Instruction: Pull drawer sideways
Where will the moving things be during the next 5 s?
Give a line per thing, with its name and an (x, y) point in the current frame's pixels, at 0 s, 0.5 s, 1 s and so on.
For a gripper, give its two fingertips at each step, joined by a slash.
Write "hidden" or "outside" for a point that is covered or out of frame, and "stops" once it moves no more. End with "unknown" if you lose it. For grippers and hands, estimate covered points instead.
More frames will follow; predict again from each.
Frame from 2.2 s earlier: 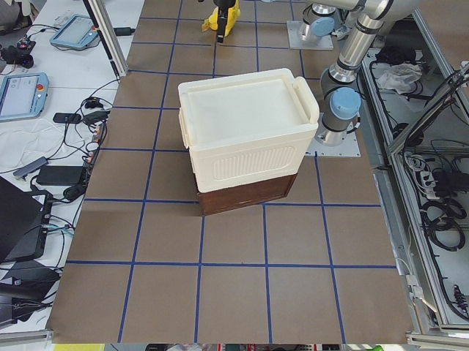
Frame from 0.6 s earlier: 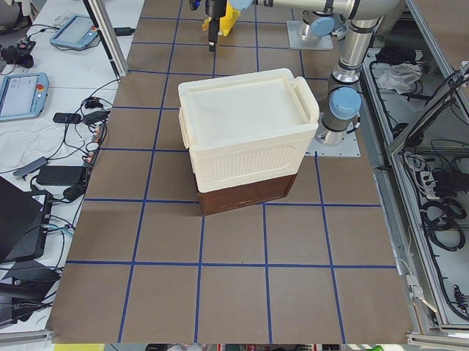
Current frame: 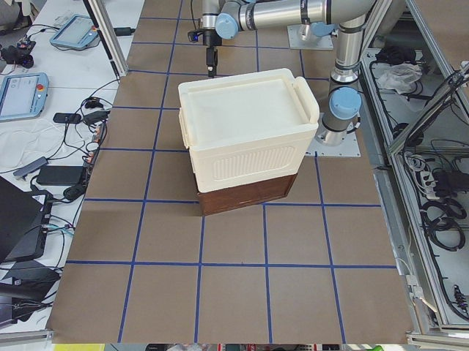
black robot gripper: (211, 78)/(213, 74) (214, 95)/(217, 90) (215, 111)/(218, 106) (212, 121)/(216, 115) (211, 124)/(215, 118) (211, 126)/(215, 121) stops

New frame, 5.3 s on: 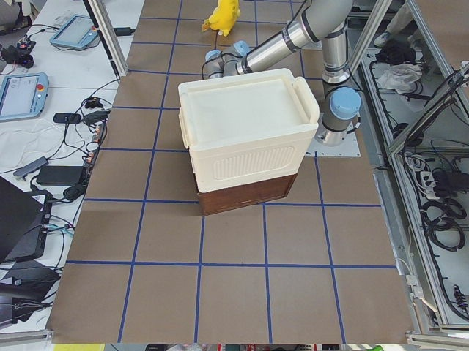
black robot gripper: (214, 128)/(218, 123) (214, 129)/(218, 124) (213, 130)/(218, 125) (215, 128)/(217, 125) (216, 127)/(217, 125) (216, 126)/(217, 124) (216, 125)/(218, 123) (216, 123)/(218, 121) (217, 117)/(219, 115) (218, 113)/(219, 111) (218, 111)/(220, 109)

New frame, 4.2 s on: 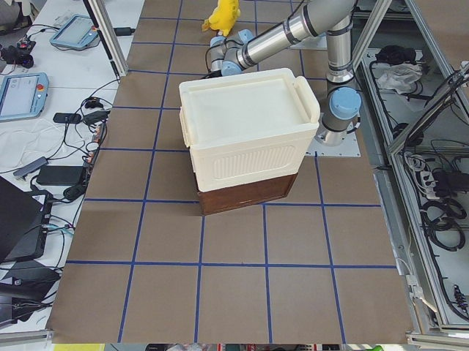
black robot gripper: (218, 115)/(219, 113) (218, 113)/(220, 110) (218, 111)/(220, 109) (217, 109)/(220, 105) (216, 108)/(220, 102) (216, 106)/(220, 101) (217, 102)/(220, 97) (220, 78)/(221, 74) (223, 55)/(223, 51) (226, 48)/(226, 44) (229, 44)/(229, 40)

